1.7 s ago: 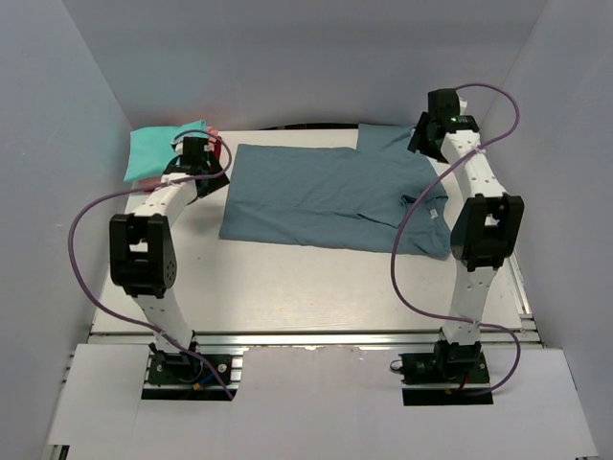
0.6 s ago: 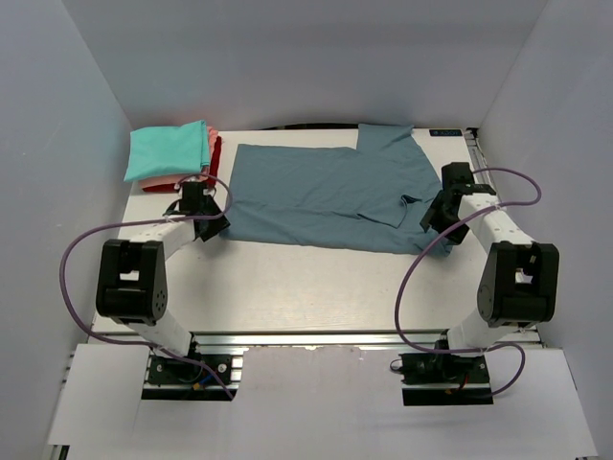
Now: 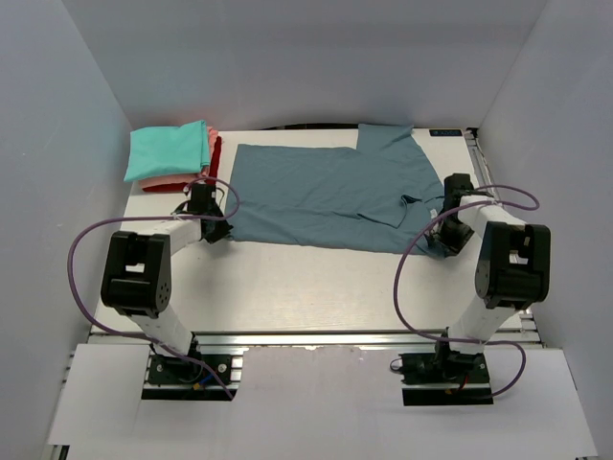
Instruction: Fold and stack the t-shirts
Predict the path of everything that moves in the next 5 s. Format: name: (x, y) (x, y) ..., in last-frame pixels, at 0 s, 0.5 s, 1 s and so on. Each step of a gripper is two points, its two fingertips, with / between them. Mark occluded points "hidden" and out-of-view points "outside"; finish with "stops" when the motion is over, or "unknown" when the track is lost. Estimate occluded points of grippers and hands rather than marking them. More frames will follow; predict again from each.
slate blue t-shirt: (338, 194) (329, 206) (325, 218) (327, 227) (331, 233) stops
robot's left gripper: (227, 234)/(227, 234) (218, 257)/(218, 257) (208, 272)/(208, 272) (207, 281)/(207, 281) (185, 287)/(205, 270) (197, 247)/(215, 235) (211, 237)/(229, 227) (274, 232)/(289, 228) (334, 243)/(345, 240) (368, 254)/(377, 252) (353, 260)/(364, 258)
robot's right gripper: (432, 245)/(447, 255) (438, 252)/(438, 252) (436, 271)/(436, 271) (441, 287)/(441, 287) (440, 259)/(458, 270) (409, 236)/(417, 240) (397, 240)/(405, 244) (399, 243)/(399, 243) (398, 235)/(398, 235) (400, 239)/(401, 239) (402, 229)/(411, 233)

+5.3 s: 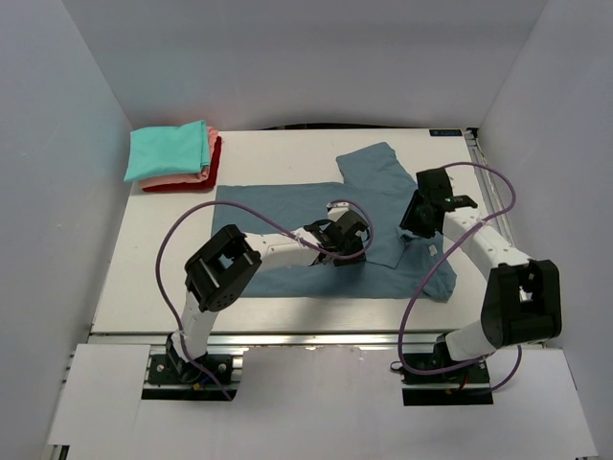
robot's right gripper: (405, 227)/(414, 232) (413, 230)/(421, 234) (421, 232)/(429, 236) (419, 232)/(424, 234) (417, 233)/(420, 234) (421, 229)/(421, 229) (417, 229)/(424, 233) (415, 235)/(423, 238) (415, 237)/(422, 240) (415, 236)/(421, 238) (418, 233)/(418, 233)

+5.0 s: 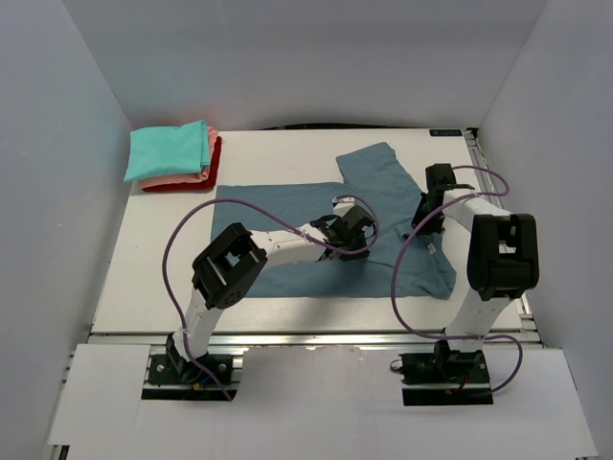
robot's right gripper: (418, 233)/(418, 233) (419, 224)/(419, 224) (419, 225)/(419, 225) (417, 227)/(417, 227) (416, 230)/(417, 230) (414, 231)/(418, 233) (415, 228)/(419, 230) (418, 228)/(420, 229) (419, 227)/(419, 227) (422, 242)/(422, 242) (427, 244)/(427, 244)

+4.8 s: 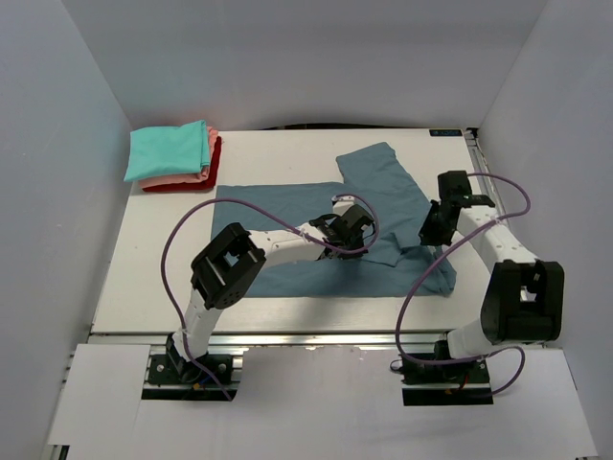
robot's left gripper: (361, 253)/(361, 253) (375, 248)/(385, 247) (383, 263)/(397, 260) (386, 266)/(398, 263) (389, 261)/(398, 258) (385, 261)/(398, 256) (384, 261)/(395, 255) (386, 260)/(386, 260) (372, 258)/(372, 258) (363, 260)/(363, 260) (362, 264)/(362, 264)
robot's right gripper: (424, 243)/(424, 243) (427, 247)/(427, 247) (426, 244)/(426, 244) (426, 244)/(426, 244) (425, 243)/(425, 243) (425, 242)/(425, 242) (424, 242)/(424, 242) (423, 240)/(423, 240) (425, 242)/(425, 242) (429, 257)/(429, 257) (432, 266)/(432, 266)

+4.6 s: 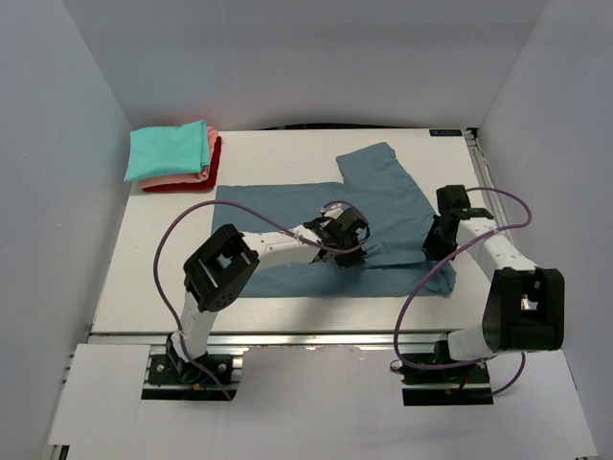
robot's left gripper: (363, 261)/(363, 261) (362, 264)/(362, 264) (349, 274)/(369, 266) (367, 248)/(367, 248) (378, 272)/(378, 272) (370, 261)/(370, 261) (294, 176)/(306, 171) (232, 162)/(245, 158) (223, 176)/(236, 172) (218, 187)/(228, 185) (213, 190)/(222, 187)
robot's right gripper: (430, 258)/(430, 258) (432, 268)/(432, 268) (429, 274)/(434, 276) (428, 238)/(428, 238) (416, 246)/(416, 246) (418, 247)/(418, 247) (418, 178)/(418, 178) (398, 139)/(409, 142) (380, 143)/(398, 147) stops

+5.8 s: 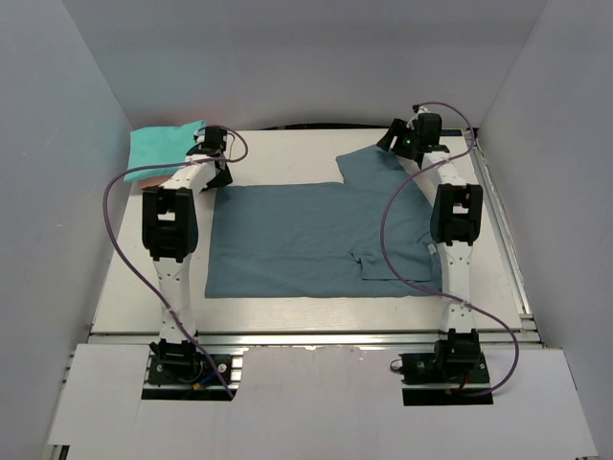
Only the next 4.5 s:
slate blue t-shirt: (331, 234) (331, 234) (331, 234) (331, 234) (331, 233) (332, 232) (332, 232) (332, 234) (330, 238) (330, 246)
robot's left gripper: (207, 189)/(221, 186) (212, 191)/(229, 185) (219, 188)/(221, 187) (220, 187)/(220, 187) (220, 188)/(220, 188) (219, 190)/(219, 190) (218, 192)/(218, 192) (219, 181)/(219, 181) (217, 190)/(217, 190) (214, 207)/(214, 207)
robot's right gripper: (378, 145)/(393, 150) (377, 145)/(391, 149) (377, 145)/(391, 150) (381, 151)/(381, 151) (380, 147)/(382, 148) (385, 147)/(385, 147) (391, 133)/(391, 133) (387, 153)/(387, 153) (395, 163)/(395, 163) (404, 189)/(404, 189)

